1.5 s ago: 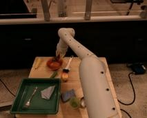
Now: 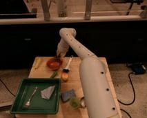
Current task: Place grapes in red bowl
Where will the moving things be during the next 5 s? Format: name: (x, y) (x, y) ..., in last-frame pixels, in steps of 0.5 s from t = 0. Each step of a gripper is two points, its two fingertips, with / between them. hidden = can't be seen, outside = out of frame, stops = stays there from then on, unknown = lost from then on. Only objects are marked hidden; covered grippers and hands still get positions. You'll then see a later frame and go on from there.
dark purple grapes: (57, 59) (57, 61) (57, 64) (55, 64) stops
robot gripper: (57, 57)/(62, 59) (56, 56)/(62, 59) (54, 56)/(62, 59) (51, 53)/(63, 59) stops

